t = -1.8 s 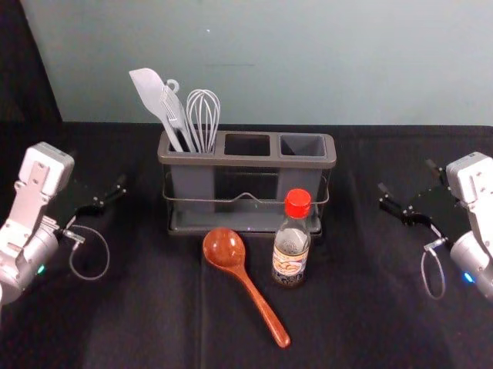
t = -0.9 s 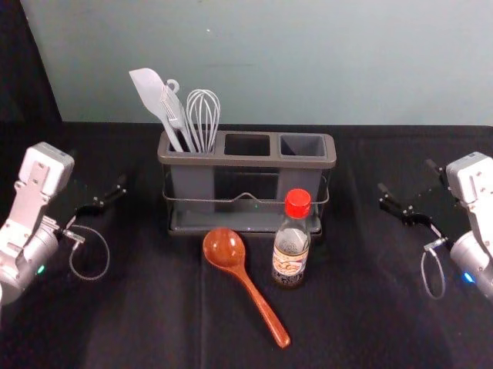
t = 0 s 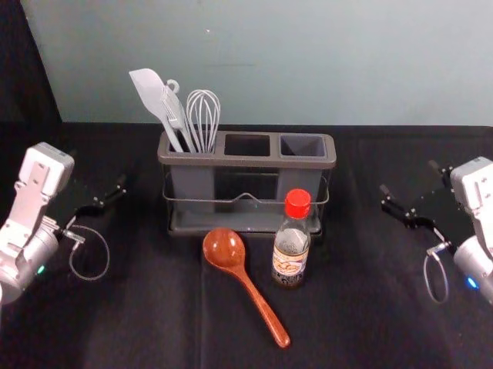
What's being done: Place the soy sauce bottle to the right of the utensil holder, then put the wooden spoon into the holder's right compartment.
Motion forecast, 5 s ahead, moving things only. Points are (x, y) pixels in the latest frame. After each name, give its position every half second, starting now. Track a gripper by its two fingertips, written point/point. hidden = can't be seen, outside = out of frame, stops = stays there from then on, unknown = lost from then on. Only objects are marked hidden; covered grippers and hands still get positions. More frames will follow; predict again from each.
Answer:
soy sauce bottle with red cap: (292, 241) (292, 241) (292, 241) (292, 241) (292, 241) (292, 241) (292, 241) (293, 241) (327, 238) (348, 221) (365, 199)
robot's right gripper: (388, 190)/(432, 166) (391, 217)/(437, 189) (370, 242)/(416, 210) (329, 250)/(376, 217) (290, 226)/(336, 195) (270, 211)/(314, 181) (265, 210)/(298, 187) (280, 205)/(298, 193) (316, 203)/(334, 192) (367, 187)/(385, 178) (370, 162)/(387, 154)

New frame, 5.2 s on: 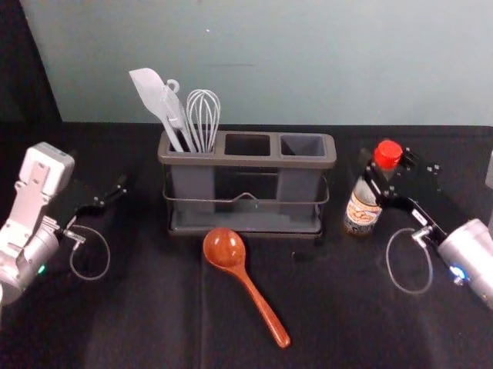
soy sauce bottle with red cap: (371, 191) (362, 188) (354, 185) (347, 182) stops
robot's right gripper: (367, 154)/(384, 145) (356, 146)/(373, 139) (352, 146)/(369, 139) (349, 151)/(376, 140) (360, 141)/(407, 121) (319, 167)/(366, 139) (246, 244)/(286, 210) (241, 289)/(277, 255) (241, 288)/(278, 254) (246, 287)/(284, 254) (233, 275)/(270, 242)

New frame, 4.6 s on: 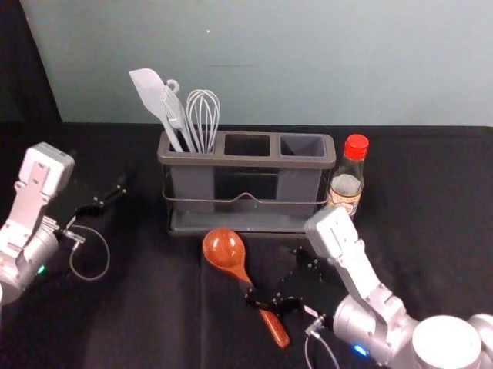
wooden spoon: (243, 279) (243, 279) (243, 279) (243, 279) (243, 279) (243, 279) (243, 279) (243, 279) (244, 279) (246, 284) (262, 303)
robot's right gripper: (246, 286)/(283, 252) (230, 273)/(267, 240) (214, 266)/(252, 235) (210, 266)/(249, 238) (206, 265)/(245, 239) (203, 264)/(243, 239) (203, 263)/(243, 239) (203, 263)/(242, 238) (205, 258)/(238, 237) (205, 263)/(238, 242) (218, 288)/(250, 264)

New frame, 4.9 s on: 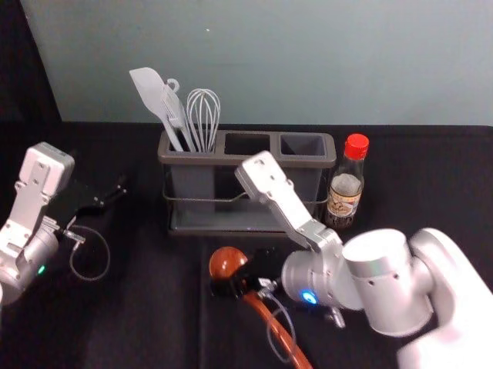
wooden spoon: (256, 302) (288, 306) (304, 282) (313, 258) (314, 258) (312, 244) (310, 173) (307, 105) (303, 62) (309, 44) (300, 75)
robot's right gripper: (211, 282)/(244, 258) (244, 293)/(276, 266) (261, 262)/(296, 230) (274, 232)/(314, 199) (274, 232)/(315, 200) (273, 229)/(314, 196) (275, 137)/(320, 106) (271, 66)/(320, 37) (269, 28)/(320, 1) (280, 14)/outside (276, 38)/(326, 17)

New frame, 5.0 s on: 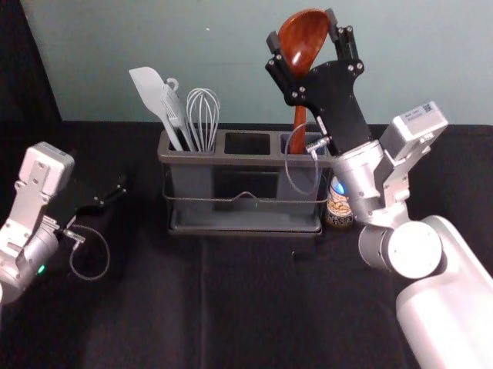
wooden spoon: (300, 75) (297, 105) (297, 124) (298, 131) (298, 140) (291, 143) stops
robot's right gripper: (276, 38)/(326, 17) (274, 66)/(321, 47) (274, 87)/(319, 68) (275, 93)/(320, 74) (271, 98)/(325, 76) (277, 79)/(334, 56) (278, 84)/(335, 58) (286, 94)/(342, 67) (376, 82)/(438, 59) (413, 148)/(468, 132) (401, 179)/(449, 163)

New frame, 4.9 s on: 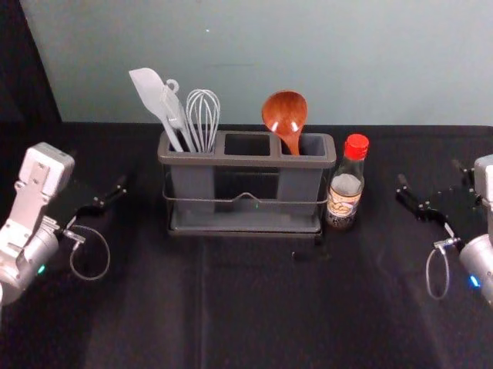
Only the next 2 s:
robot's right gripper: (404, 180)/(453, 165) (390, 178)/(437, 161) stops

